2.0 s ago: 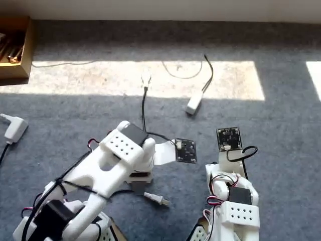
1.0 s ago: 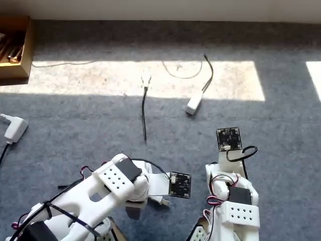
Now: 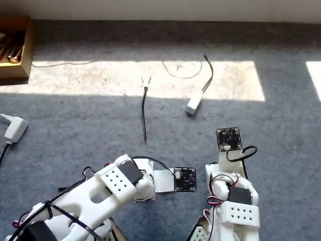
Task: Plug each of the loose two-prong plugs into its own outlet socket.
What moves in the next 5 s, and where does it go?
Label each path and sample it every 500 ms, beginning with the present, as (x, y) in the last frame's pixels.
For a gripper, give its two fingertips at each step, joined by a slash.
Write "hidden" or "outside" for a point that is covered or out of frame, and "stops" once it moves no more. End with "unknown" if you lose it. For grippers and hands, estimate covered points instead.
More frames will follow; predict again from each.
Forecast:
white two-prong plug with black cord: hidden (166, 186) hidden hidden hidden (205, 159) stops
left gripper: (141, 198)/(141, 191) (155, 191)/(155, 184) (173, 170)/(172, 163) (191, 161)/(190, 153) (197, 154)/(195, 140) (198, 144)/(193, 125) (155, 135)/(143, 124) (103, 126)/(82, 126) (92, 124)/(70, 127) stops
right gripper: (221, 180)/(229, 179) (221, 180)/(229, 179) (226, 180)/(234, 180) (240, 181)/(248, 182) (255, 186)/(263, 189) (267, 190)/(274, 195) (241, 176)/(252, 180) (205, 158)/(222, 161) (198, 151)/(211, 165) (200, 151)/(209, 167) (203, 149)/(211, 166)

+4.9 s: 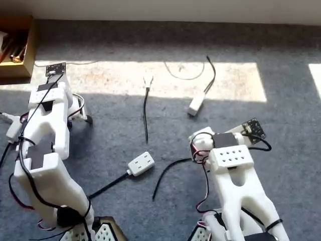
white two-prong plug with black cord: (205, 159) (205, 159) (205, 159) (205, 158) (205, 157) (205, 155) (201, 122) (185, 136) (178, 166) (183, 170) (188, 169)
right gripper: (202, 150)/(211, 167) (204, 149)/(212, 166) (202, 151)/(209, 166) (202, 154)/(206, 163) (202, 153)/(206, 161) (202, 152)/(206, 160) (196, 120)/(203, 127) (183, 140)/(190, 136) (178, 171)/(182, 163) (183, 175)/(187, 167) (187, 174)/(192, 167)

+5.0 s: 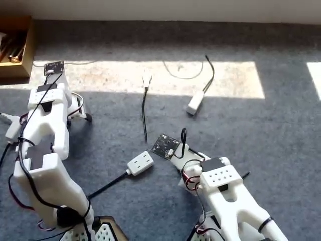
white two-prong plug with black cord: (188, 169) (189, 167) (164, 150) (142, 143) (140, 150) (140, 160) (139, 159) (139, 156) (139, 154) (141, 150) (143, 152)
left gripper: (91, 122)/(69, 125) (91, 122)/(69, 125) (99, 105)/(60, 103) (111, 101)/(58, 91) (103, 114)/(41, 110) (136, 160)/(83, 146) (139, 161)/(88, 146) (137, 157)/(87, 144) (136, 153)/(85, 141) (138, 154)/(89, 140) (116, 136)/(68, 133)
right gripper: (187, 174)/(192, 167) (188, 172)/(193, 164) (163, 155)/(169, 148) (140, 149)/(147, 142) (139, 156)/(145, 148) (138, 166)/(145, 159) (138, 165)/(144, 158) (138, 162)/(144, 155) (138, 160)/(145, 152) (140, 156)/(147, 148) (142, 158)/(149, 150)

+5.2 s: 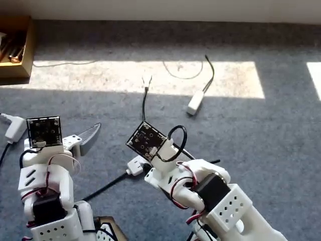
white two-prong plug with black cord: (144, 154) (138, 150) (143, 139) (146, 144) (145, 149) (143, 144) (144, 147) (145, 150) (148, 155) (155, 162) (161, 170)
white outlet socket with black cord: (140, 164) (140, 164) (140, 164) (139, 163) (138, 162) (138, 163) (138, 163) (138, 163) (139, 163) (143, 165) (148, 166)
left gripper: (100, 123)/(52, 128) (95, 118)/(47, 128) (76, 117)/(32, 133) (64, 117)/(23, 137) (57, 117)/(16, 140) (58, 116)/(17, 139) (58, 115)/(17, 139) (58, 115)/(17, 139) (58, 115)/(17, 139) (86, 139)/(48, 145) (114, 163)/(79, 150)
right gripper: (143, 160)/(149, 153) (137, 155)/(142, 148) (142, 144)/(148, 137) (145, 149)/(150, 142) (144, 154)/(150, 147) (142, 149)/(147, 143) (143, 152)/(148, 145) (144, 155)/(149, 149) (147, 160)/(152, 154) (161, 137)/(174, 130) (176, 114)/(196, 106)

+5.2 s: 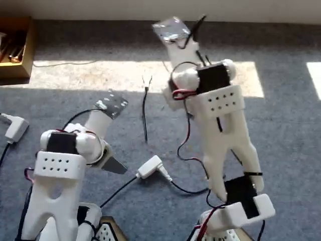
white two-prong plug with black cord: (164, 173) (164, 173) (164, 173) (138, 142) (67, 119) (11, 117) (9, 119) (6, 121) stops
white outlet socket with black cord: (149, 167) (149, 167) (149, 167) (124, 136) (54, 115) (1, 118) (1, 125) (1, 132) stops
left gripper: (125, 172)/(91, 152) (138, 191)/(120, 161) (149, 180)/(139, 161) (126, 149)/(118, 131) (56, 123)/(50, 118) (24, 104)/(15, 114) (72, 85)/(51, 86) (120, 65)/(88, 58) (172, 102)/(152, 85) (201, 117)/(183, 97) (204, 118)/(188, 103)
right gripper: (182, 104)/(205, 96) (228, 148)/(258, 143) (231, 166)/(262, 163) (228, 171)/(259, 169) (227, 172)/(258, 169) (229, 173)/(259, 171) (236, 171)/(267, 175) (243, 170)/(275, 178) (240, 169)/(271, 174) (238, 168)/(270, 173) (236, 169)/(268, 173)

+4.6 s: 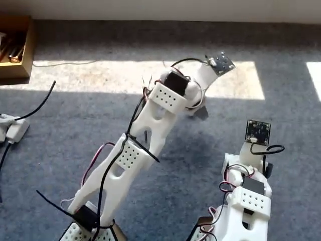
white outlet socket with black cord: (195, 102) (195, 102) (177, 82) (152, 114) (122, 181) (118, 188) (120, 180) (122, 173) stops
left gripper: (205, 119)/(188, 99) (203, 118)/(189, 103) (181, 93)/(169, 83) (149, 121)/(144, 111) (112, 185)/(115, 172) (110, 189)/(110, 176) (116, 177)/(111, 166) (123, 166)/(112, 155) (115, 164)/(105, 154) (108, 162)/(99, 153) (102, 161)/(93, 153)
right gripper: (238, 168)/(269, 173) (236, 169)/(267, 173) (233, 169)/(265, 172) (232, 170)/(264, 171) (232, 169)/(264, 170) (231, 169)/(263, 170) stops

